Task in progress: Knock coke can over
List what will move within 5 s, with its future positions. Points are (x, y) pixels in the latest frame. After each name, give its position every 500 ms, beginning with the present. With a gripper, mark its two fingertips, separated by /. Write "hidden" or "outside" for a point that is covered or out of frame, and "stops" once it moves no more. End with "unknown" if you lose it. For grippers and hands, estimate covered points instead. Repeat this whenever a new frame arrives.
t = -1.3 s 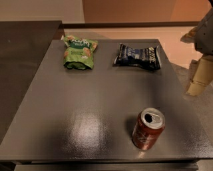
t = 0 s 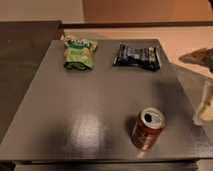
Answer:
red coke can: (148, 129) (148, 129) (148, 129) (148, 129) (148, 129) (148, 129) (148, 129) (148, 131) (149, 129) (151, 122) (155, 113)
robot gripper: (180, 59)/(196, 122) (175, 66)/(197, 139) (170, 72)/(194, 152) (164, 79)/(187, 158) (158, 85)/(181, 164) (152, 91)/(173, 168) (145, 97)/(163, 165) (139, 107)/(150, 155) (138, 110)/(144, 140) (139, 104)/(145, 132) (142, 96)/(148, 123)

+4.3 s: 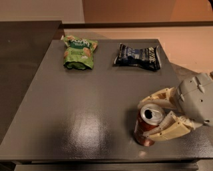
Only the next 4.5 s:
red coke can: (149, 125) (153, 116) (157, 107) (160, 100) (162, 98) (162, 97) (160, 101) (157, 104) (154, 105) (152, 105)
robot gripper: (138, 106)/(144, 135) (141, 98)/(147, 126) (144, 91)/(150, 117) (146, 86)/(152, 111) (148, 86)/(152, 110) (149, 87)/(152, 111) (147, 91)/(150, 114) (145, 94)/(147, 117) (142, 96)/(145, 119) (140, 96)/(143, 119)

